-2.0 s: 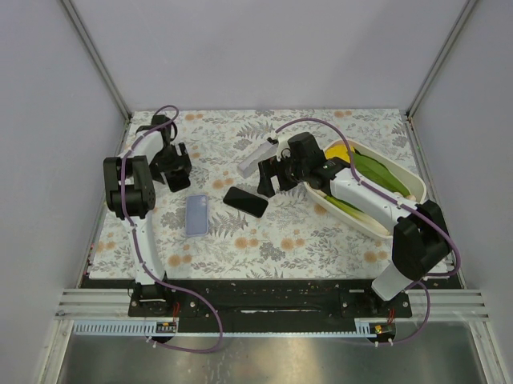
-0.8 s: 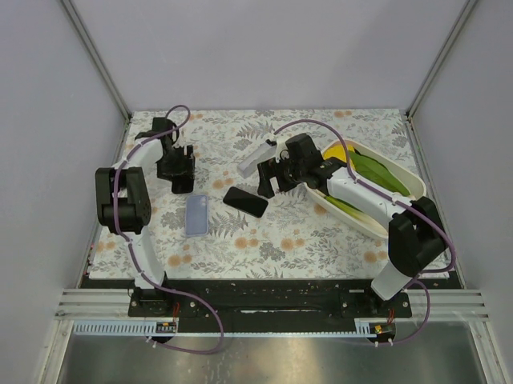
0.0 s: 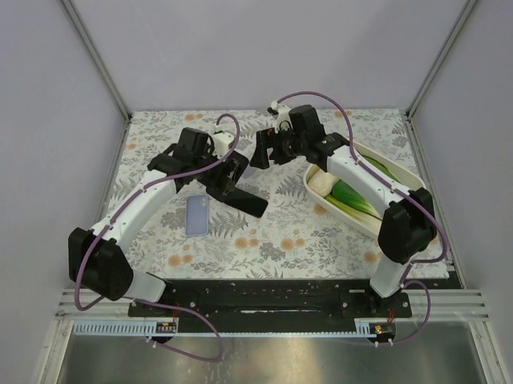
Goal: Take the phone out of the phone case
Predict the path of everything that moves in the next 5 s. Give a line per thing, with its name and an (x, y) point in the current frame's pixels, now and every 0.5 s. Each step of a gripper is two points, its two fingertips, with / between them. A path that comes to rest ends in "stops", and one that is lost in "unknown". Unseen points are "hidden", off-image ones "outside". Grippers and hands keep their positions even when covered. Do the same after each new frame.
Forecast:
black phone in black case: (229, 174) (242, 180) (244, 178) (248, 180) (257, 190) (267, 193) (274, 196) (276, 199) (278, 203) (280, 206) (282, 210)
left gripper: (222, 191)/(233, 179) (229, 206)/(244, 187) (230, 206)/(246, 188) (230, 208)/(247, 189) (229, 211)/(247, 193) (244, 215)/(255, 201) (254, 219)/(260, 206) (256, 221)/(263, 209) (258, 224)/(265, 211) (260, 227)/(267, 214) (261, 230)/(269, 216)
right gripper: (256, 167)/(274, 162) (249, 169)/(261, 168) (251, 174)/(261, 174) (255, 174)/(263, 174) (266, 178)/(274, 181) (276, 182)/(283, 185) (283, 186)/(290, 188) (284, 189)/(292, 192) (286, 193)/(293, 195) (287, 196)/(295, 198) (289, 200)/(296, 201)

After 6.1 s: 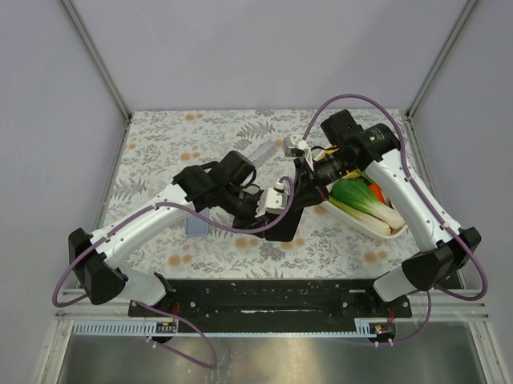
black phone in black case: (286, 218) (284, 217) (282, 216) (280, 215) (278, 215) (276, 214) (274, 213) (272, 212) (269, 212) (267, 211) (265, 210)
left gripper: (265, 236)/(274, 222) (265, 233)/(273, 219) (264, 229)/(272, 217) (264, 226)/(271, 214) (263, 222)/(271, 211) (263, 219)/(270, 209) (262, 215)/(269, 206) (262, 212)/(268, 204) (261, 208)/(267, 201) (261, 205)/(266, 199) (260, 201)/(265, 196)
right gripper: (292, 207)/(300, 208) (290, 206)/(298, 207) (288, 206)/(295, 207) (286, 205)/(293, 206) (284, 204)/(291, 206) (282, 203)/(289, 205) (280, 203)/(287, 205) (278, 202)/(285, 204) (276, 201)/(282, 204) (274, 201)/(280, 203) (272, 200)/(278, 203)

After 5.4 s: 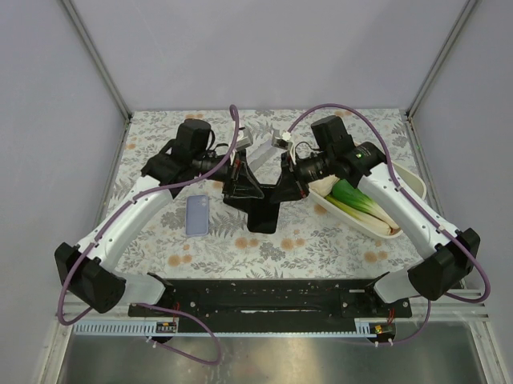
black phone in black case: (264, 210) (263, 208) (263, 206) (262, 205) (262, 203) (261, 201) (261, 200) (261, 198) (260, 196) stops
left gripper: (260, 198)/(265, 194) (259, 197)/(264, 193) (259, 195)/(263, 191) (258, 193)/(263, 189) (258, 192)/(262, 188) (257, 190)/(262, 186) (257, 188)/(261, 184) (256, 187)/(261, 182) (256, 185)/(260, 181) stops

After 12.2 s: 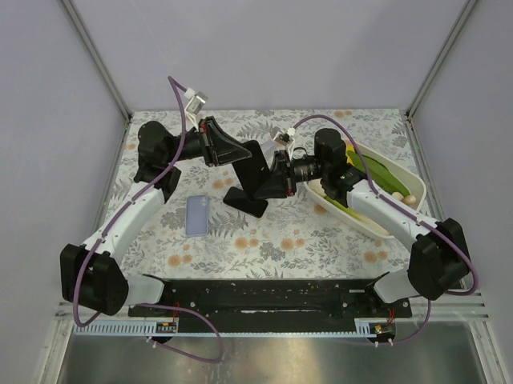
black phone in black case: (252, 169) (252, 183) (253, 190) (255, 194) (258, 197) (261, 198) (259, 196) (257, 186) (256, 179) (257, 182) (257, 184)
left gripper: (248, 158)/(252, 153) (249, 162)/(249, 149) (252, 169)/(252, 157) (256, 177)/(258, 170) (257, 182)/(261, 177) (257, 182)/(261, 177) (250, 179)/(252, 172) (233, 170)/(231, 159) (222, 166)/(217, 152) (231, 181)/(229, 169) (239, 195)/(241, 185)
right gripper: (256, 193)/(261, 198) (260, 204)/(266, 208) (264, 209)/(270, 213) (266, 212)/(272, 217) (269, 212)/(275, 218) (274, 209)/(279, 218) (275, 206)/(279, 214) (271, 203)/(277, 210) stops

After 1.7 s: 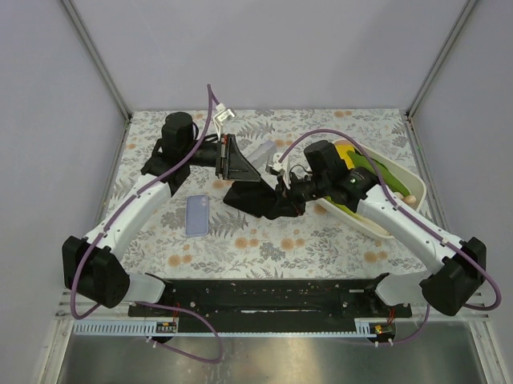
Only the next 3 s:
black phone in black case: (256, 196) (259, 198) (261, 199) (258, 191) (256, 181) stops
left gripper: (257, 182)/(261, 177) (257, 182)/(261, 177) (256, 182)/(260, 177) (242, 174)/(242, 165) (225, 165)/(220, 152) (226, 173)/(223, 160) (235, 188)/(236, 177)
right gripper: (267, 214)/(273, 218) (272, 211)/(277, 218) (277, 208)/(281, 217) (273, 205)/(278, 212) (270, 202)/(275, 208) stops

